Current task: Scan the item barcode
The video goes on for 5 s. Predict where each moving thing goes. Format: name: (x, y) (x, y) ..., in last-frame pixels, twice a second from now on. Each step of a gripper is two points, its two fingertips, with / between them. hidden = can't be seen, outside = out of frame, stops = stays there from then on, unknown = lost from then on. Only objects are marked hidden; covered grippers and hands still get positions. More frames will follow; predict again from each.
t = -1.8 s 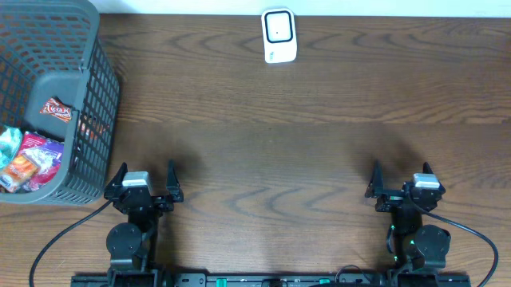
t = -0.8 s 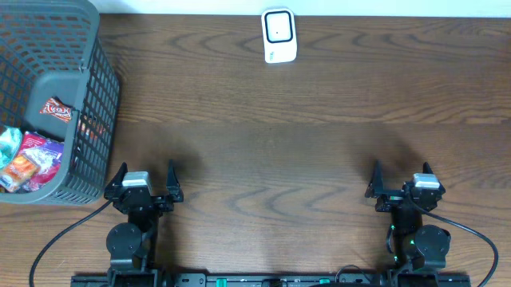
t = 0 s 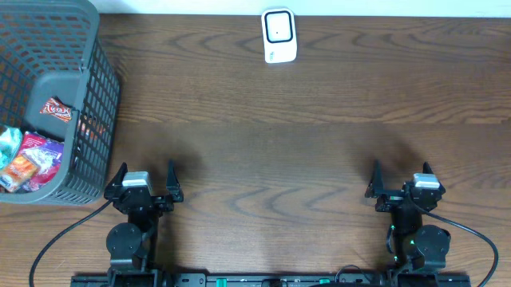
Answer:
robot's left gripper: (127, 164)/(170, 162) (127, 164)/(170, 162) (127, 164)/(170, 162) (127, 164)/(170, 162) (127, 164)/(170, 162) (127, 164)/(170, 162) (147, 162)/(185, 164) (179, 157)/(204, 180) (163, 121)/(196, 126) (100, 19)/(156, 23) outside/(23, 49)

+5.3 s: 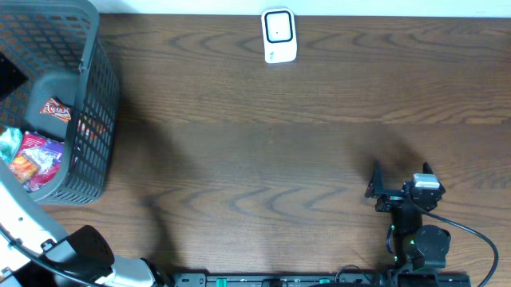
red and purple packet: (38, 162) (38, 162) (38, 162) (38, 162) (38, 162) (38, 162) (38, 162) (45, 156) (33, 111) (48, 50) (124, 38)
small orange tissue pack: (18, 172) hidden hidden hidden hidden hidden hidden hidden (30, 181) hidden hidden
robot's left gripper: outside/(11, 72) outside/(3, 81) outside/(16, 115) (18, 153)/(47, 122) (40, 166)/(65, 137) (38, 166)/(65, 140) (48, 173)/(71, 150) (60, 171)/(62, 170) (37, 113)/(39, 111) (40, 51)/(41, 48) (142, 40)/(144, 40)

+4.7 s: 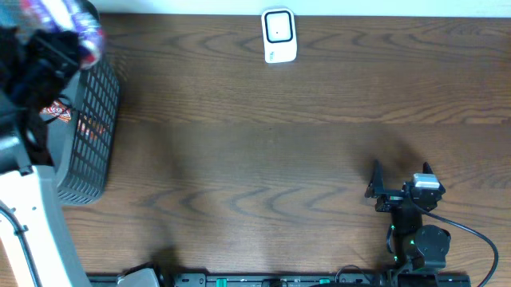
red and purple packet: (65, 28) (163, 44) (246, 63) (272, 91) (292, 114) stops
robot's left gripper: (77, 35)/(79, 33) (173, 52)/(176, 51) (253, 82)/(255, 82) (283, 110)/(284, 110) (281, 111)/(307, 109) (208, 61)/(245, 60) (103, 69)/(145, 54) (33, 65)/(75, 38) outside/(7, 79) outside/(11, 87) outside/(17, 69)

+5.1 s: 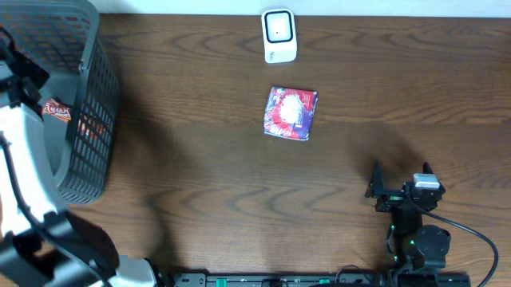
red-brown candy bar: (73, 119) (73, 119) (73, 120) (73, 120) (61, 111) (46, 73) (154, 77) (212, 92) (233, 105) (252, 116) (263, 122)
robot's left gripper: outside/(23, 72) (30, 113)/(55, 89) (52, 121)/(75, 98) (70, 120)/(73, 117) (49, 99)/(50, 98) (23, 47)/(25, 45) (164, 60)/(166, 60) (218, 92)/(219, 92) (237, 100)/(238, 100) (256, 116)/(257, 116) (274, 127)/(276, 127)

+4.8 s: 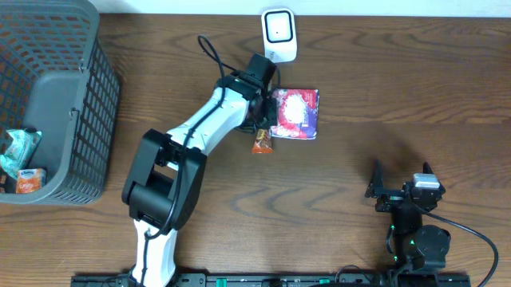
robot's left gripper: (267, 122)/(268, 122) (264, 121)/(265, 121) (262, 110)/(264, 110) (257, 108)/(267, 108) (201, 41)/(222, 36) (55, 37)/(80, 21) outside/(17, 74) outside/(33, 118) (14, 172)/(44, 148) (17, 188)/(41, 162) (16, 183)/(35, 161)

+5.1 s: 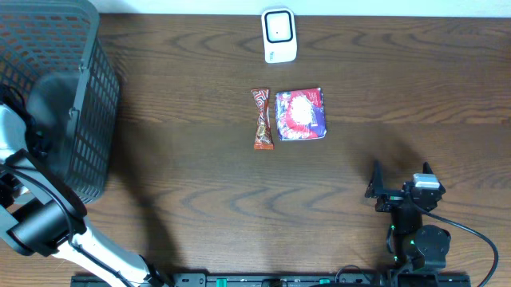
small orange tissue pack: hidden hidden hidden hidden hidden (112, 54) (196, 93) (226, 117) (243, 120) (241, 118) (239, 117)
robot's left gripper: (17, 183)/(35, 161) (23, 186)/(39, 165) (37, 181)/(39, 179) (29, 174)/(31, 173) (14, 86)/(15, 83) (136, 44)/(139, 43) (204, 96)/(206, 94) (234, 114)/(235, 113) (241, 114)/(243, 111) (254, 96)/(255, 94) (237, 110)/(237, 109)

